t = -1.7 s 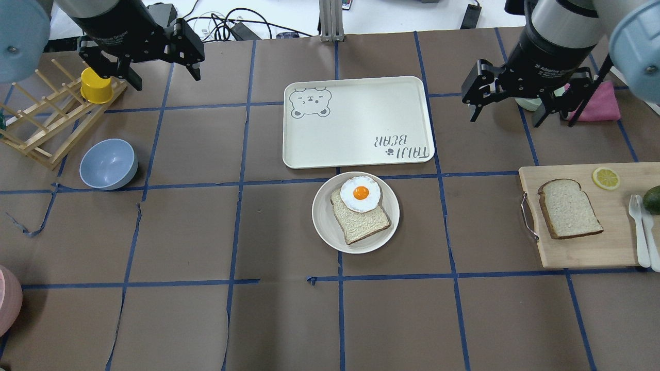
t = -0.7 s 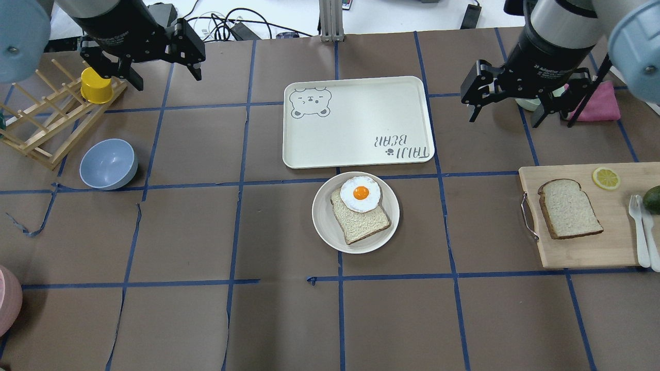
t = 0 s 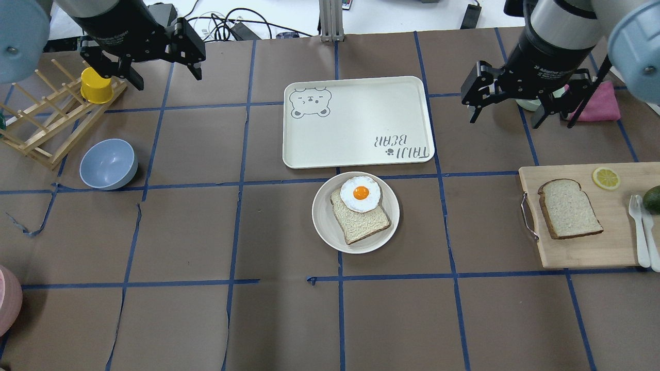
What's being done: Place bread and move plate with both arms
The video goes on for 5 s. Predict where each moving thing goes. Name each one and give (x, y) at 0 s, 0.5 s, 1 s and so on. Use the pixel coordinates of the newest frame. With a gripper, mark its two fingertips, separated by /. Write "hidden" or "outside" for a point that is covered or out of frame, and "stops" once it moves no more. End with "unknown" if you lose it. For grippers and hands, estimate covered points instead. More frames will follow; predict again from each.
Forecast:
robot's right gripper: (473, 119)/(530, 124) (472, 118)/(528, 124) (469, 120)/(526, 125) (467, 122)/(524, 127) (471, 124)/(527, 129) (517, 136)/(573, 142) (531, 156)/(579, 165) (537, 174)/(567, 181) (534, 185)/(562, 192) (534, 189)/(556, 195) (538, 190)/(552, 194)

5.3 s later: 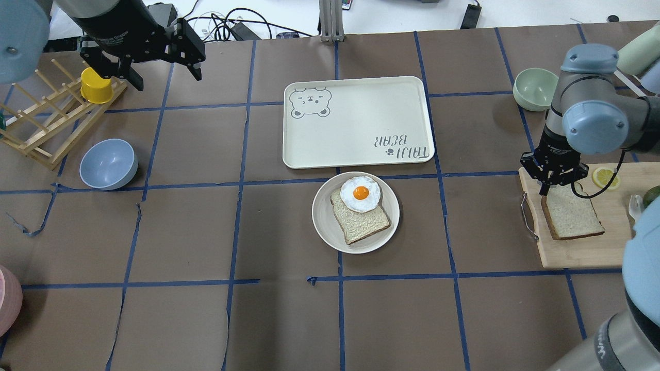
plain bread slice: (571, 210) (569, 206) (565, 187) (543, 170) (493, 160) (421, 172) (387, 192) (370, 203) (366, 202) (356, 199) (355, 199)
robot's right gripper: (543, 192)/(545, 193) (545, 187)/(546, 187) (558, 168)/(558, 168) (549, 145)/(550, 145) (490, 134)/(490, 134) (416, 147)/(417, 148) (377, 171)/(377, 171) (359, 181)/(360, 182) (351, 178)/(353, 179) (340, 177)/(347, 178) (335, 165)/(363, 170)

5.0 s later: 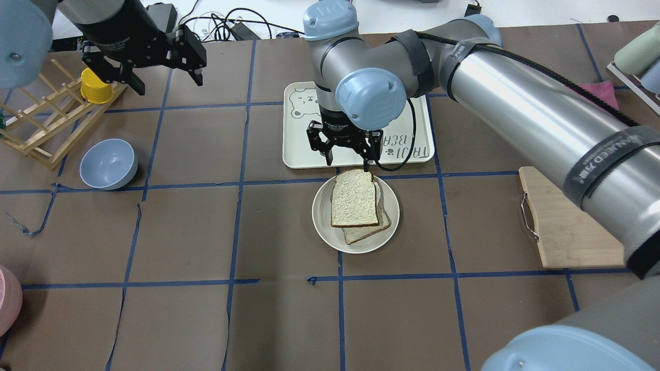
plain bread slice: (355, 199) (355, 199) (355, 199) (355, 199) (355, 199) (355, 199) (355, 199) (357, 196) (362, 185) (361, 158) (361, 129)
round cream plate: (356, 212) (356, 212) (356, 212) (356, 212) (356, 212) (356, 212) (356, 212) (358, 211) (363, 200) (363, 171) (362, 142)
bread slice with egg topping: (360, 215) (360, 215) (360, 215) (360, 215) (360, 215) (360, 215) (360, 215) (363, 214) (368, 203) (368, 175) (368, 145)
fried egg: (360, 194) (360, 194) (360, 194) (360, 194) (360, 194) (360, 194) (360, 194) (364, 192) (367, 182) (367, 154) (368, 125)
robot's left gripper: (145, 90)/(198, 81) (162, 102)/(211, 92) (224, 136)/(269, 125) (268, 184)/(307, 175) (282, 215)/(316, 205) (293, 224)/(324, 214) (306, 226)/(327, 218) (315, 223)/(321, 221) (322, 209)/(324, 208) (320, 193)/(321, 193) (315, 160)/(316, 159)
robot's right gripper: (335, 164)/(364, 170) (393, 119)/(439, 124) (448, 107)/(498, 109) (457, 107)/(509, 108) (462, 115)/(516, 117) (463, 114)/(517, 115) (462, 115)/(517, 118) (463, 115)/(518, 119) stops

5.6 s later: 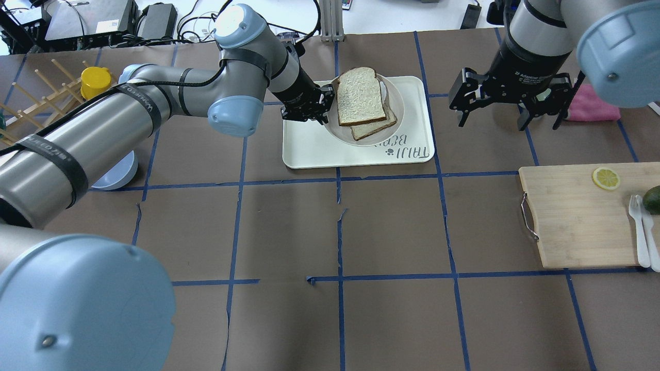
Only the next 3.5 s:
robot's left gripper: (323, 120)/(324, 119) (326, 117)/(328, 116) (325, 121)/(331, 118) (300, 109)/(325, 98) (221, 102)/(259, 100) (156, 113)/(202, 112) (155, 93)/(204, 91) (153, 87)/(207, 83)

